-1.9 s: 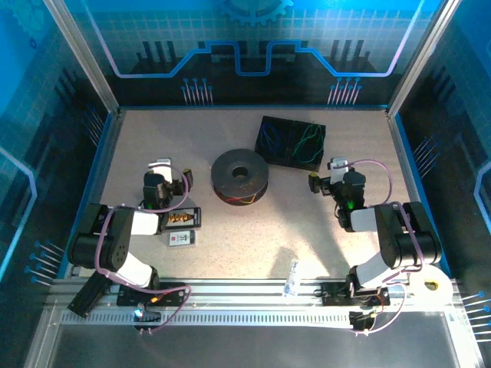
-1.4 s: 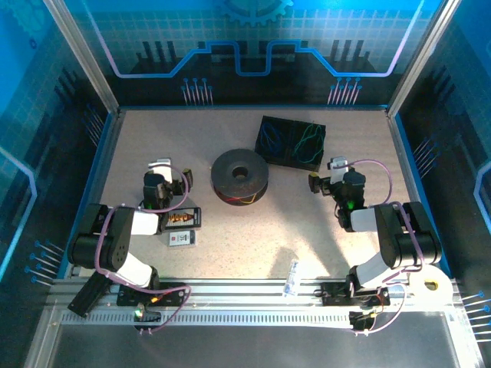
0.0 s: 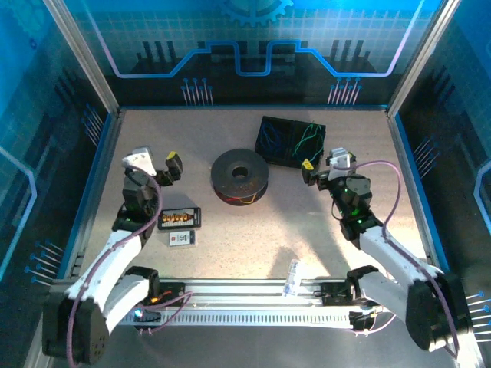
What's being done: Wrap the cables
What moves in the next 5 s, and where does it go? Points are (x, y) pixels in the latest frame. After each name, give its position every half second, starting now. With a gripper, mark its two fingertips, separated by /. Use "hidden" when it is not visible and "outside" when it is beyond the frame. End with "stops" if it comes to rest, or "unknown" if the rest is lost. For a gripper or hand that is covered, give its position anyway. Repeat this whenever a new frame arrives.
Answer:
grey spool with red and yellow wires: (239, 177) (239, 177) (239, 177) (239, 177) (232, 175) (222, 171) (231, 172) (238, 172) (244, 170) stops
green cable: (308, 143) (308, 143) (308, 143) (308, 143) (308, 143) (308, 143) (308, 143) (312, 135) (317, 121) (318, 116) (303, 133)
robot's left gripper: (143, 159)/(172, 153) (148, 172)/(172, 162) (193, 192)/(204, 177) (216, 185)/(218, 178) (220, 174)/(220, 174) (215, 167)/(216, 166) (233, 171)/(235, 171) (242, 167)/(251, 168) (240, 166)/(259, 167) (235, 159)/(265, 159) (228, 156)/(252, 157)
robot's right gripper: (308, 160)/(337, 152) (332, 153)/(359, 156) (314, 169)/(334, 173) (307, 174)/(323, 176) (305, 172)/(323, 175) (314, 153)/(330, 159) (311, 156)/(321, 162) (308, 153)/(313, 157) (320, 139)/(321, 140) (330, 131)/(330, 131) (317, 154)/(317, 154)

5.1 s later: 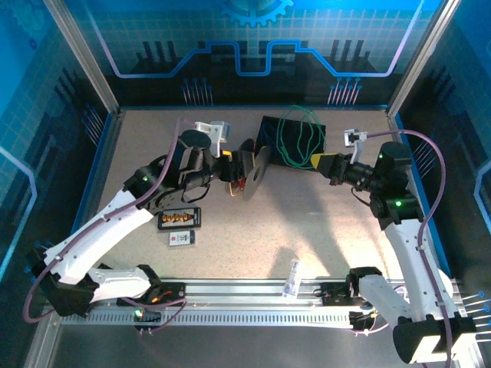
green cable: (300, 138) (285, 149) (277, 149) (271, 138) (272, 137) (280, 142) (288, 146) (291, 157) stops
robot's left gripper: (231, 155)/(251, 157) (254, 151)/(272, 158) (270, 154)/(271, 154) (221, 133)/(221, 133) (215, 132)/(216, 132) (225, 137)/(240, 136) (226, 136)/(254, 142) (252, 142)/(271, 150) (273, 147)/(287, 152) (270, 147)/(287, 154) (268, 145)/(288, 152)
robot's right gripper: (313, 157)/(313, 157) (292, 171)/(292, 171) (296, 172)/(296, 172) (327, 169)/(327, 169) (332, 172)/(332, 172) (327, 172)/(327, 172) stops

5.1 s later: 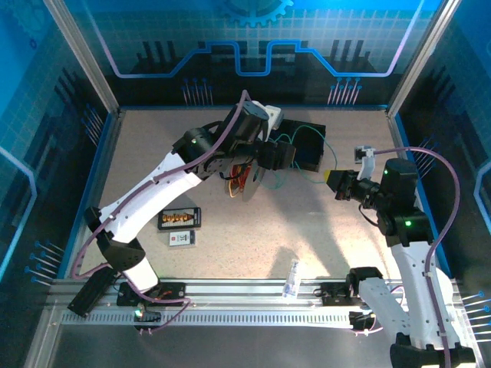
green cable: (294, 156) (288, 153) (282, 149) (276, 146) (271, 140) (268, 137) (276, 135) (295, 134) (315, 134) (312, 145) (316, 158)
robot's left gripper: (267, 145)/(289, 152) (270, 147)/(289, 154) (278, 154)/(279, 155) (230, 127)/(231, 127) (200, 114)/(201, 114) (159, 88)/(160, 88) (142, 76)/(143, 75) (231, 88)/(232, 88) (266, 89)/(267, 89) (280, 108)/(281, 108) (277, 111)/(278, 111)
robot's right gripper: (326, 172)/(326, 172) (326, 172)/(326, 172) (326, 172)/(327, 172) (343, 174)/(343, 174) (358, 181)/(358, 181) (370, 190)/(370, 190) (390, 192)/(390, 193) (368, 179)/(375, 194) (350, 151)/(363, 164) (290, 161)/(302, 152) (281, 148)/(290, 138)

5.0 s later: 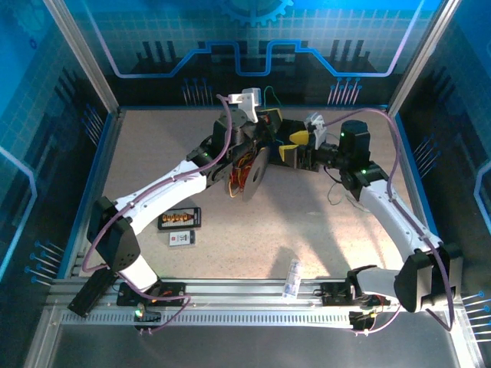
green cable: (316, 158) (316, 161) (314, 167) (311, 173) (316, 182) (315, 179) (318, 211) (323, 205) (326, 202) stops
robot's left gripper: (277, 111)/(278, 111) (277, 111)/(278, 111) (230, 104)/(255, 98) (230, 115)/(254, 117) (239, 133)/(253, 135) (244, 136)/(245, 136) (226, 116)/(247, 109) (202, 126)/(227, 123) (239, 139)/(253, 142) (241, 146)/(246, 148) (240, 149)/(240, 149)
robot's right gripper: (281, 148)/(290, 139) (273, 144)/(273, 144) (274, 152)/(274, 151) (267, 174)/(267, 174) (269, 176)/(268, 175) (269, 178)/(269, 178) (273, 200)/(273, 199) (282, 194)/(282, 194) (287, 188)/(287, 187) stops

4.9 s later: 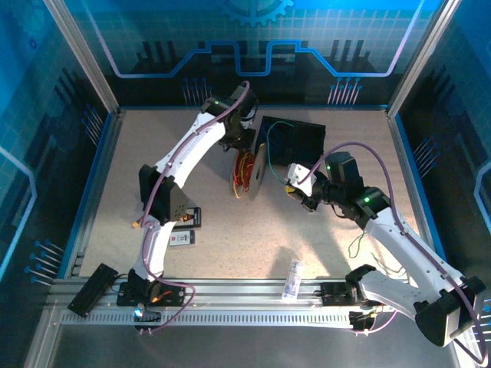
green cable: (328, 202) (328, 202) (327, 202) (326, 203) (325, 208) (330, 198) (334, 189) (337, 187) (337, 182) stops
robot's left gripper: (242, 147)/(242, 147) (238, 151)/(239, 151) (235, 149)/(248, 150) (226, 151)/(245, 150) (203, 144)/(230, 139) (207, 141)/(234, 139) (216, 139)/(243, 140) (227, 141)/(251, 146) (230, 141)/(250, 145) (232, 146)/(248, 150) (232, 147)/(249, 151)
robot's right gripper: (288, 187)/(288, 187) (288, 187)/(288, 187) (287, 188)/(287, 187) (287, 189)/(287, 189) (283, 203)/(283, 202) (281, 197)/(281, 197) (284, 199)/(284, 198) (286, 193)/(286, 193) stops

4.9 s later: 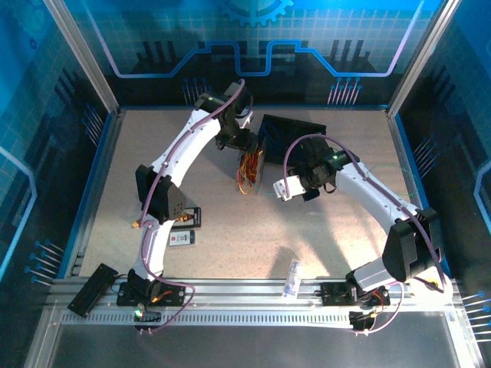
grey spool with red and yellow wires: (250, 166) (250, 166) (250, 165) (243, 157) (236, 150) (235, 147) (233, 144) (230, 141) (230, 143) (231, 146) (232, 150)
green cable: (337, 182) (337, 182) (335, 182) (316, 185) (298, 189) (291, 187) (297, 183) (304, 179) (301, 179) (297, 178) (293, 178)
robot's left gripper: (232, 146)/(249, 151) (235, 150)/(248, 153) (237, 150)/(246, 152) (240, 149)/(241, 149) (222, 142)/(223, 141) (216, 135)/(217, 134) (215, 138)/(216, 138) (215, 130)/(216, 130) (211, 135)/(212, 134) (206, 137)/(207, 137) (210, 142)/(211, 142)
robot's right gripper: (289, 192)/(289, 191) (289, 191)/(288, 191) (288, 191)/(288, 190) (288, 191)/(288, 190) (279, 197)/(279, 196) (265, 195)/(265, 194) (263, 193)/(265, 181) (264, 183)/(271, 166) (260, 190)/(281, 181) (267, 181)/(287, 190) (285, 168)/(297, 182)

